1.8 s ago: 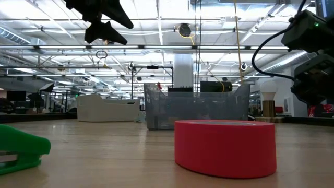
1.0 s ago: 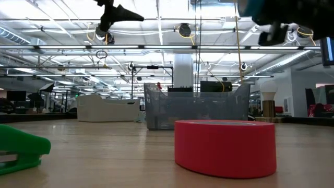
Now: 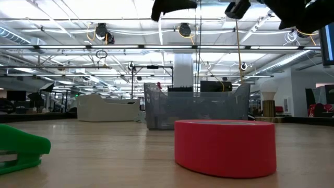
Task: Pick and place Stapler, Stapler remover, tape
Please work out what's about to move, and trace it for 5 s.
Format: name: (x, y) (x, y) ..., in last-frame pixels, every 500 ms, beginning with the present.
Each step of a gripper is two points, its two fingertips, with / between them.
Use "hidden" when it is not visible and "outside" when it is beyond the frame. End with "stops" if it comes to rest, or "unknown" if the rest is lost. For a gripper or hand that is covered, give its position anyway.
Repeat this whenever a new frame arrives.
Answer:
blue tape roll: hidden (210, 0) (207, 1) (206, 5) (201, 3) (190, 9) (140, 45) (36, 32) hidden hidden hidden
robot's left gripper: (197, 2)/outside outside outside outside outside outside (142, 46)/(143, 44) (30, 35)/(31, 33) outside outside outside
robot's right gripper: outside outside outside outside outside outside outside/(211, 11) outside/(212, 9) (219, 22)/(211, 35) (220, 42)/(217, 51) (222, 49)/(220, 57)

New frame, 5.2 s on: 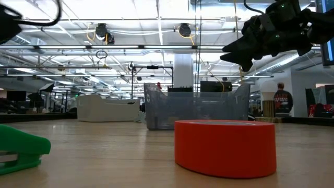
red tape roll: (225, 148) (225, 148) (225, 148) (225, 148) (225, 148) (225, 148) (225, 148) (225, 148) (232, 148) (240, 149) (243, 143)
robot's left gripper: outside outside outside outside outside outside (188, 47)/(189, 46) (185, 83)/(188, 82) (175, 87)/(203, 70) (170, 116)/(214, 93) (187, 142)/(215, 129)
robot's right gripper: (222, 49)/(220, 57) (222, 51)/(220, 58) (222, 50)/(220, 58) (222, 50)/(220, 58) (221, 49)/(221, 59) (221, 49)/(221, 59) (221, 50)/(221, 60) (222, 51)/(222, 61) (222, 52)/(222, 62) (222, 52)/(222, 62) (223, 56)/(223, 66)

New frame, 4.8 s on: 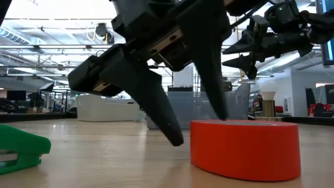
red tape roll: (245, 149) (239, 133) (205, 97) (180, 72) hidden hidden hidden hidden hidden hidden hidden
robot's left gripper: (182, 137)/(221, 118) (193, 139)/(201, 135) (171, 141)/(179, 137) (125, 29)/(129, 26) outside outside outside outside outside outside outside

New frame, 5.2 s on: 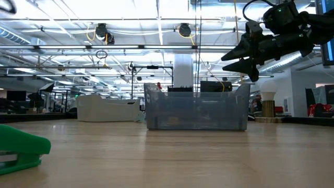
robot's left gripper: outside (91, 12)/outside (121, 26)/(129, 15) (124, 34)/(132, 25) (143, 54)/(148, 45) (146, 57)/(150, 49) (145, 57)/(150, 48) (145, 57)/(150, 48) (146, 56)/(150, 47) (146, 56)/(152, 44) (155, 37)/(160, 22)
robot's right gripper: (221, 59)/(222, 68) (233, 30)/(229, 44) outside/(249, 7) (297, 22)/(288, 35) outside outside outside outside outside outside (322, 55)/(321, 58)

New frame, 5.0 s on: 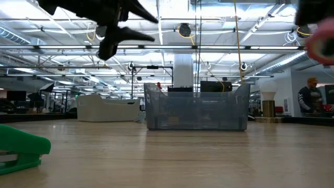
red tape roll: (328, 42) (220, 0) (204, 1) (188, 1) (175, 1) (174, 1) (172, 0) (170, 0) (170, 0) (168, 3) (136, 17)
robot's left gripper: (155, 37)/(160, 22) (164, 10)/outside (164, 9)/outside (164, 4)/outside outside outside outside outside outside outside (143, 8)/(144, 4)
robot's right gripper: (322, 55)/(321, 58) (213, 6)/(213, 9) (178, 15)/(178, 19) (165, 16)/(165, 19) (173, 14)/(173, 17) (171, 11)/(171, 14) (166, 15)/(166, 18) (166, 17)/(166, 20) (166, 14)/(166, 17) (169, 7)/(168, 21) (182, 11)/(178, 35)

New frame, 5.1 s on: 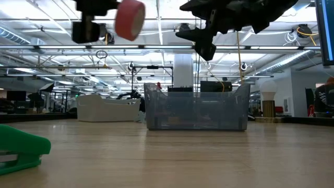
robot's left gripper: (133, 4)/outside (39, 9)/(41, 6) outside outside outside outside outside outside outside outside outside

